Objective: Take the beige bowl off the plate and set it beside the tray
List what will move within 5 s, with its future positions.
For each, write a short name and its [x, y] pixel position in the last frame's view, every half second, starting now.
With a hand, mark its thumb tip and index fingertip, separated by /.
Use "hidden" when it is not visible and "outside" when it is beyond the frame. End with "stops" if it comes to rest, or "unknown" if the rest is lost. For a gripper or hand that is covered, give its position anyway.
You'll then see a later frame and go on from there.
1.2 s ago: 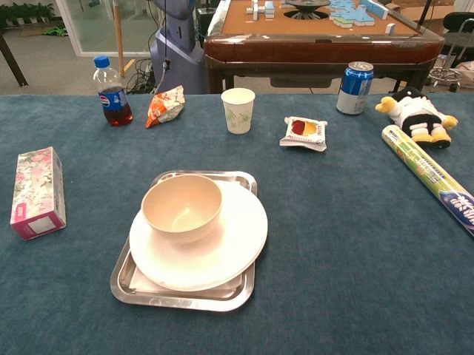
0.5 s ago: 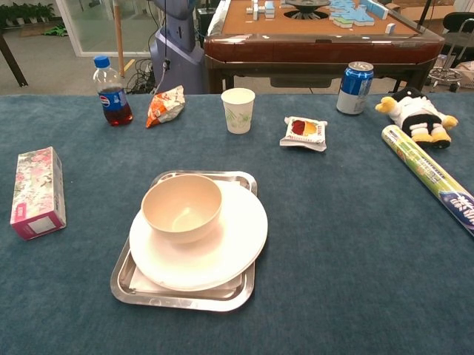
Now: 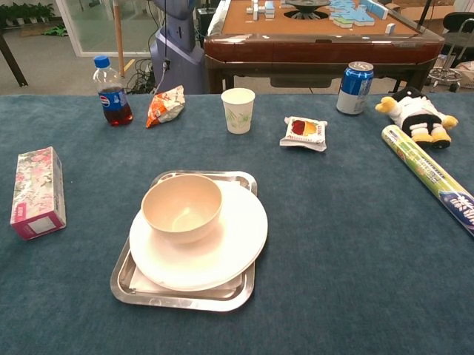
beige bowl: [181, 209] [181, 209] [181, 209] [181, 209] [181, 209] [180, 213] [177, 216] [168, 218] [139, 209] [134, 195] [130, 171]
five-fingered robot hand: outside [39, 242]/[92, 191] [90, 237]/[139, 199] [117, 239]/[158, 206] [134, 259]/[170, 228] [151, 248]/[169, 230] [153, 248]/[160, 234] [152, 250]/[149, 237] [150, 242]/[139, 229] [144, 227]/[133, 214] [140, 201]/[128, 188]

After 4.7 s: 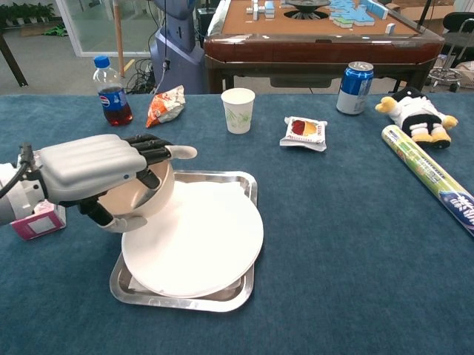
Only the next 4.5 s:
beige bowl: [136, 189] [127, 158] [113, 158] [111, 165] [114, 169] [121, 170] stops
five-fingered robot hand: [146, 220]/[134, 208] [136, 188]/[124, 175] [121, 185]/[110, 174] [120, 193]/[121, 177] [116, 193]/[137, 170] [99, 176]/[139, 143] [54, 158]/[99, 117] outside outside outside

